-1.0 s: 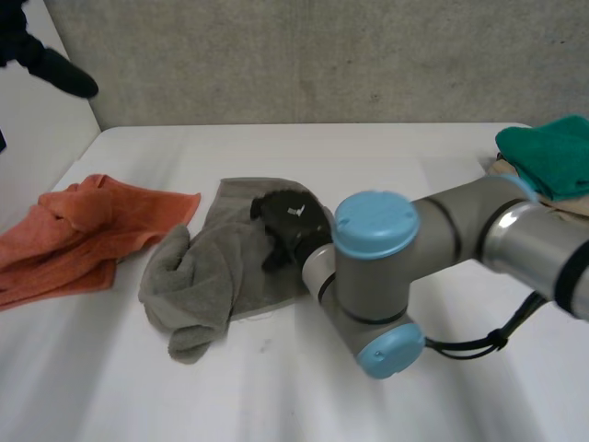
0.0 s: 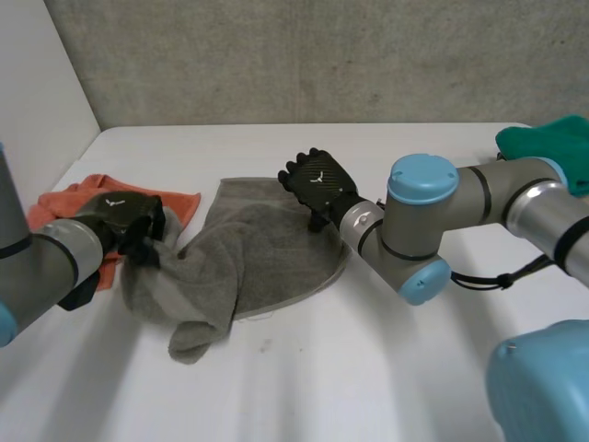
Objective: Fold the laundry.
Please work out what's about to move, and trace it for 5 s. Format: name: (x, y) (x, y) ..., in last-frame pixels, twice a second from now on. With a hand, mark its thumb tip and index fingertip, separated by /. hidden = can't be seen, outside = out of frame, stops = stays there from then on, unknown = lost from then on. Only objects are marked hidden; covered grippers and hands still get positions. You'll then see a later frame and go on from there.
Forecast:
grey towel: (236, 262) (232, 250) (350, 325) (332, 309) (294, 247) (271, 126) (285, 184) (301, 243) (305, 234) (316, 225) (357, 212)
left robot hand: (154, 262)/(161, 236) (134, 205)/(142, 184) (178, 219)/(189, 203) (169, 195)/(175, 175) (151, 116)/(161, 95) (98, 29)/(115, 16) (136, 173)/(152, 153) (170, 283)/(183, 257) (163, 255)/(174, 233) (164, 231)/(173, 208) (194, 224)/(202, 177)
right robot hand: (314, 228)/(283, 182) (359, 203)/(342, 178) (438, 353)/(366, 281) (451, 299)/(408, 227) (402, 264)/(370, 197) (454, 86)/(439, 60) (452, 178)/(435, 157) (449, 264)/(430, 241) (468, 240)/(449, 217) (484, 211)/(465, 187) (490, 161)/(472, 133)

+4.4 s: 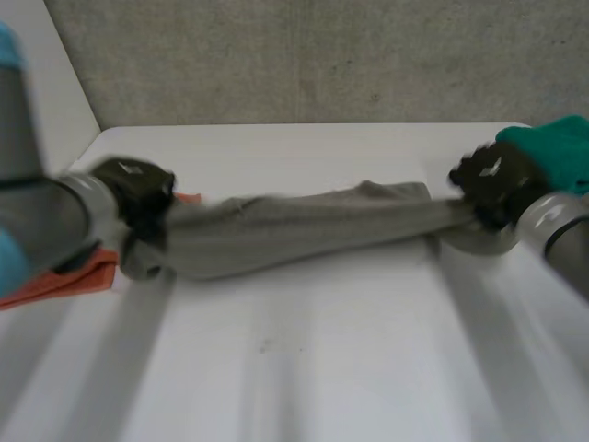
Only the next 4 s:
grey towel: (308, 227) (349, 214) (390, 201) (418, 185) (428, 165) (388, 187) (319, 171) (296, 139) (296, 205)
left robot hand: (158, 233)/(168, 214) (188, 226)/(196, 183) (218, 218)/(225, 153) (252, 226)/(257, 159) (291, 257)/(296, 222) (241, 220)/(246, 199) (140, 103)/(148, 91) (148, 138)/(150, 126) (163, 258)/(163, 239)
right robot hand: (483, 221)/(464, 198) (489, 171)/(471, 144) (495, 120)/(477, 90) (507, 71)/(488, 44) (528, 22)/(504, 13) (512, 73)/(490, 62) (484, 110)/(468, 97) (472, 139)/(456, 125) (469, 245)/(452, 222)

